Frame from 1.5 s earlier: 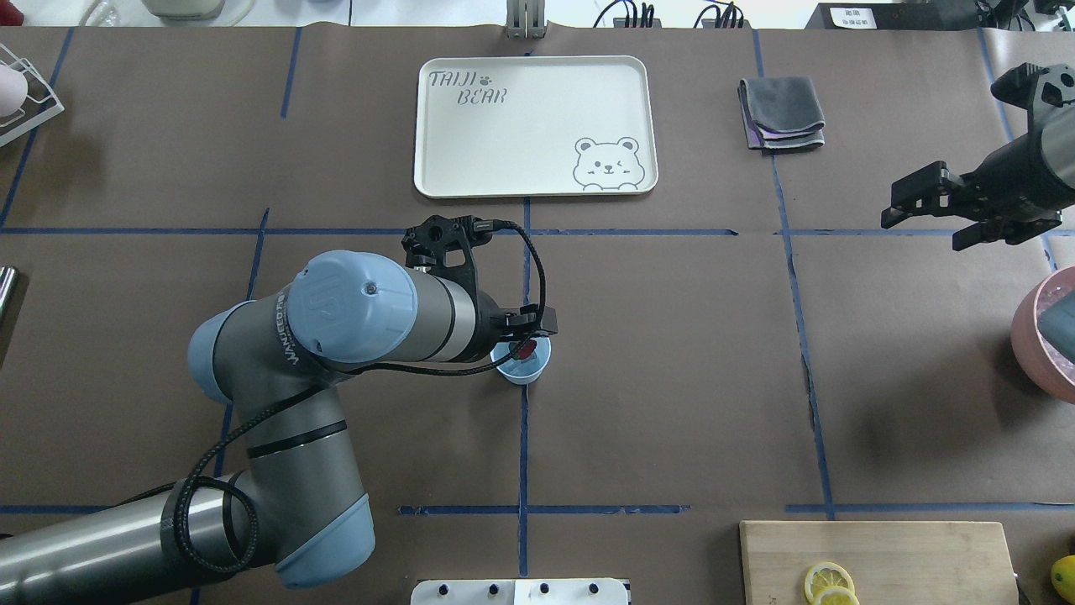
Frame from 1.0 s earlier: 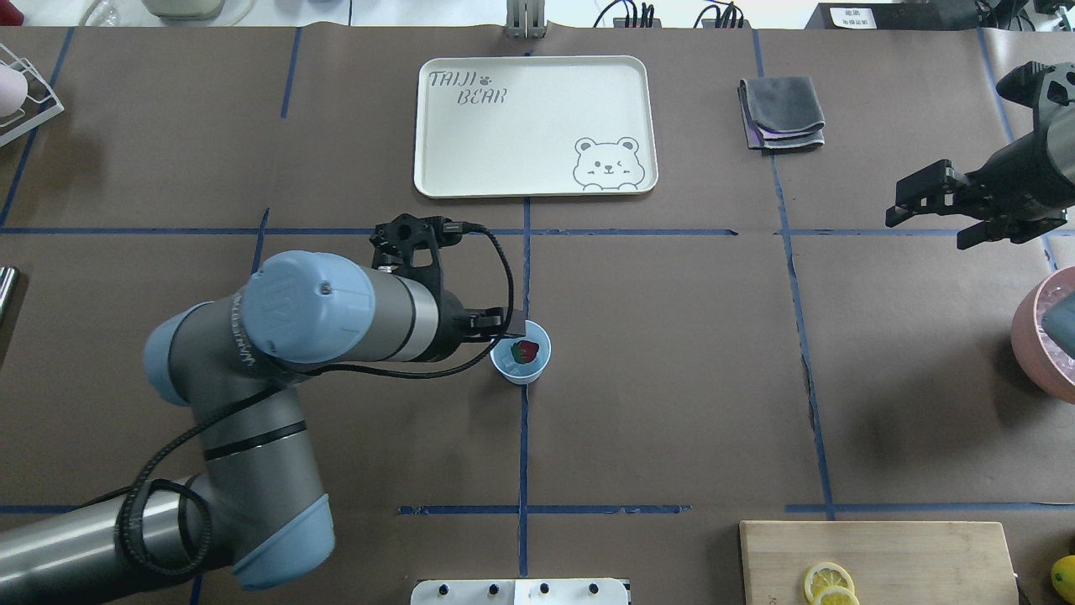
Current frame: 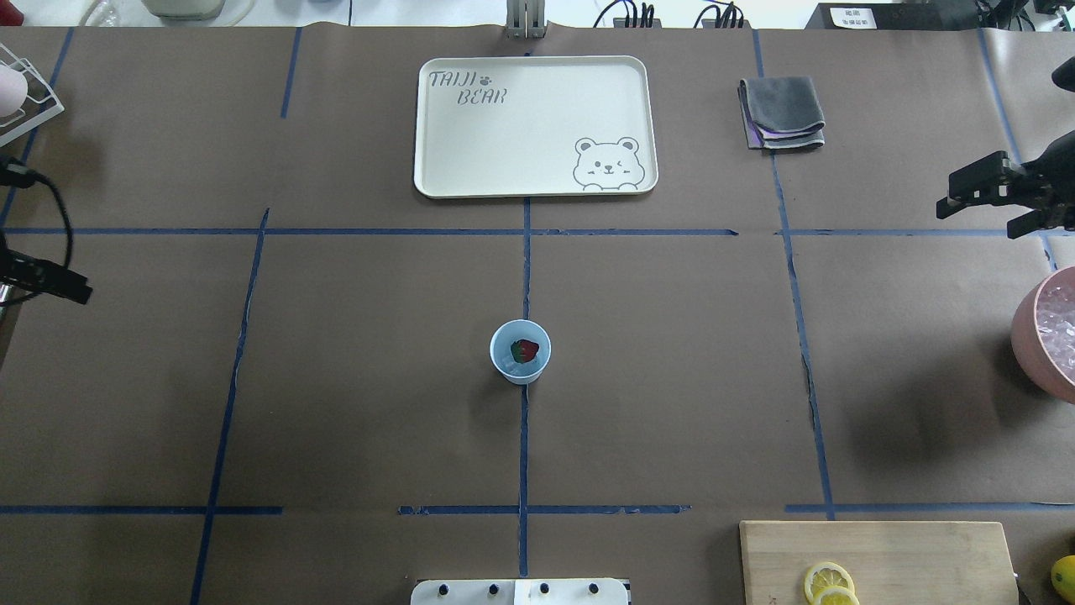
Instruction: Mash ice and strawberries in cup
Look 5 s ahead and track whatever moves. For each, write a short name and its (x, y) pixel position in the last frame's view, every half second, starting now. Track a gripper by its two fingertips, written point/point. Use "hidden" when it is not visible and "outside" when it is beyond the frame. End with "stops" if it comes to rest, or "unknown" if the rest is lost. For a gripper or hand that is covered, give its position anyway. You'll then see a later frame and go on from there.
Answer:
steel muddler with black tip: (2, 302) (2, 302) (2, 302) (2, 302) (2, 302) (2, 302) (11, 307) (33, 318) (136, 289) (294, 257) (410, 250)
robot's left gripper: outside/(44, 299) outside/(18, 300) outside/(26, 293) outside/(23, 298) outside/(21, 303) outside/(28, 309) outside/(27, 318) (24, 311)/(42, 311) (150, 264)/(165, 267) (345, 226)/(358, 235) (500, 217)/(515, 233)

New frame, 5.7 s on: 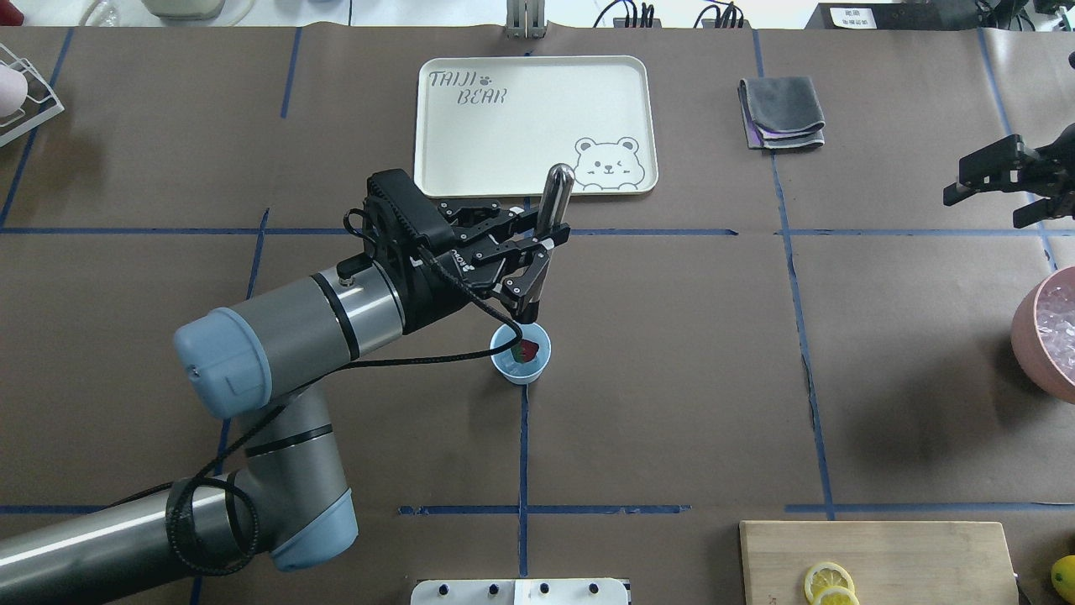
steel muddler with black tip: (543, 245) (539, 266) (535, 287) (531, 306) (525, 317) (522, 322) (527, 320) (509, 301) (426, 257) (343, 212) (259, 182)
robot's left gripper: (553, 213)/(569, 230) (548, 231)/(563, 249) (544, 261)/(558, 279) (545, 279)/(558, 297) (540, 288)/(553, 306) (532, 298)/(544, 316) (541, 293)/(554, 311) (552, 246)/(566, 264) (517, 173)/(533, 190) (416, 143)/(432, 158) (246, 159)/(262, 169)

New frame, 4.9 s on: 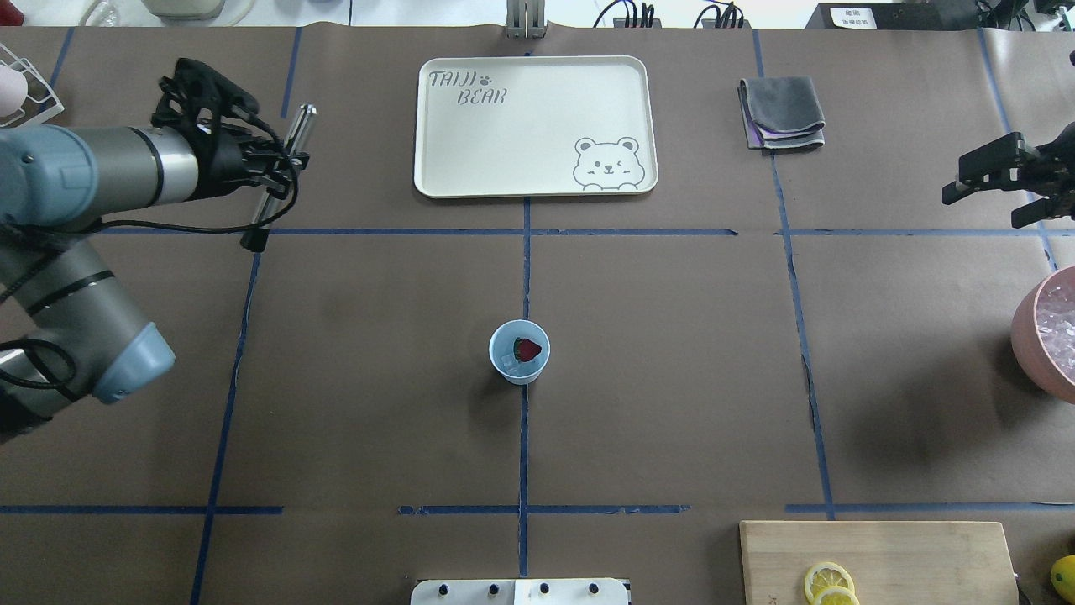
steel muddler with black tip: (279, 178) (133, 219) hidden hidden hidden (0, 289) stops
robot's left gripper: (288, 152)/(304, 163) (95, 203)/(112, 208) outside/(16, 270) outside outside outside/(1, 298) outside/(3, 298) outside/(9, 301) outside/(17, 302) outside/(29, 296) outside/(32, 267)
robot's right gripper: (945, 199)/(1010, 220) (946, 199)/(1011, 219) (947, 200)/(1012, 220) (947, 200)/(1012, 220) (946, 198)/(1011, 219) (945, 197)/(1010, 218) (945, 197)/(1010, 218) (945, 197)/(1010, 218) (945, 198)/(1010, 218) (946, 195)/(1011, 216) (989, 182)/(1055, 202)

